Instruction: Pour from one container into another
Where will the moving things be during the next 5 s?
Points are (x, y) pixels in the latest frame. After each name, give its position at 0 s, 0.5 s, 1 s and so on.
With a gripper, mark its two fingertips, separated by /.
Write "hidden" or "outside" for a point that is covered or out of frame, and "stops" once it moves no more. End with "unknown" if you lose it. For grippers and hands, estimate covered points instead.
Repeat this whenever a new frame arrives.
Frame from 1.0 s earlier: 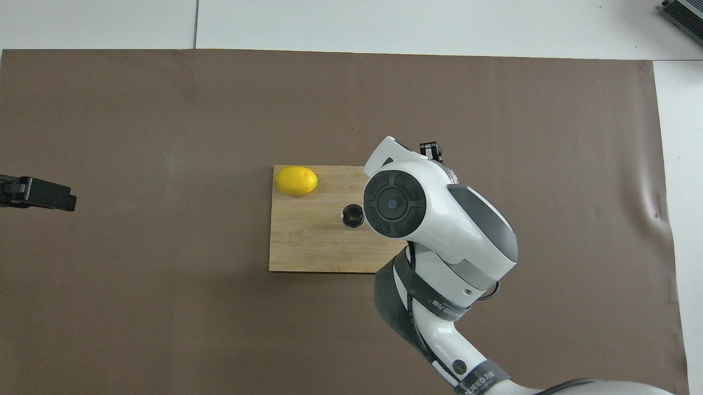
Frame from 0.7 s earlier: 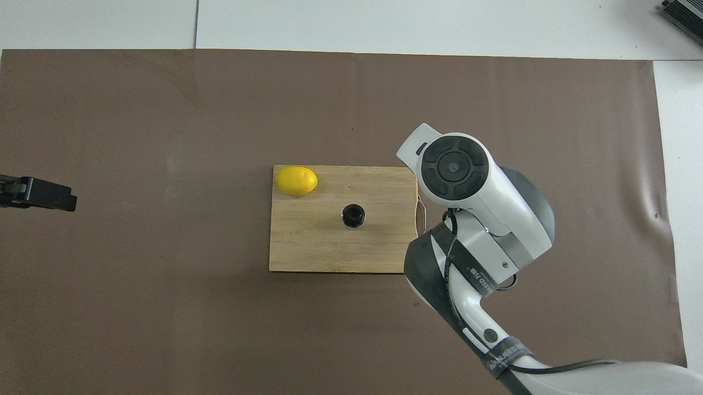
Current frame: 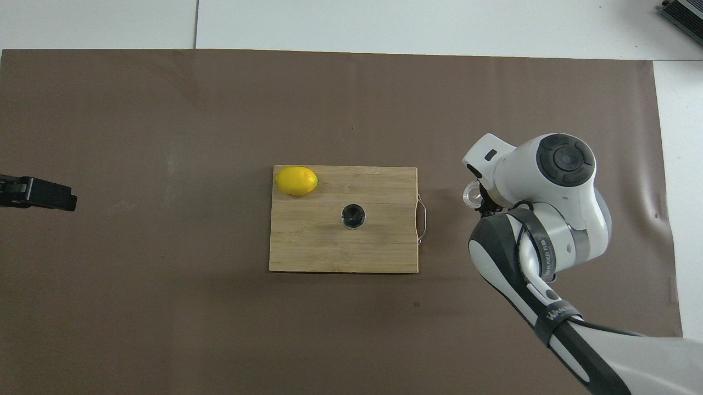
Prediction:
small clear cup: (476, 195) (505, 208) (518, 215) stops
robot's right gripper: (478, 184)/(479, 206) (506, 197)/(510, 219) (514, 204)/(517, 225) (510, 200)/(515, 235) (518, 190)/(523, 229) (549, 185)/(553, 230) (562, 170)/(549, 216) (569, 166)/(529, 201) (586, 170)/(528, 175) (633, 173)/(570, 169) (650, 181)/(587, 174)

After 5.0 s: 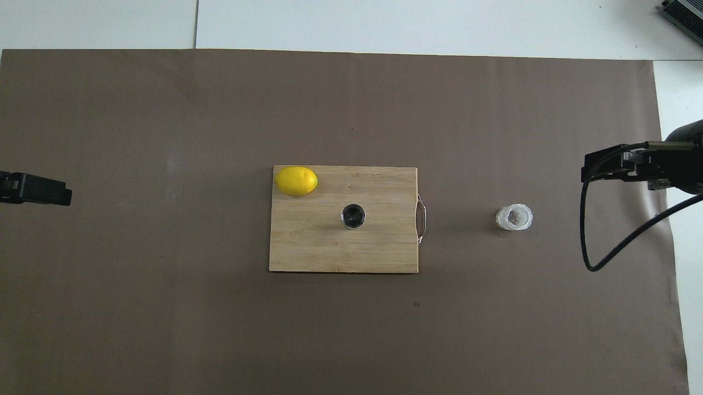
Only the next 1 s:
robot's right gripper: (648, 182)/(585, 175) (650, 189)/(588, 179) (651, 197)/(590, 186)

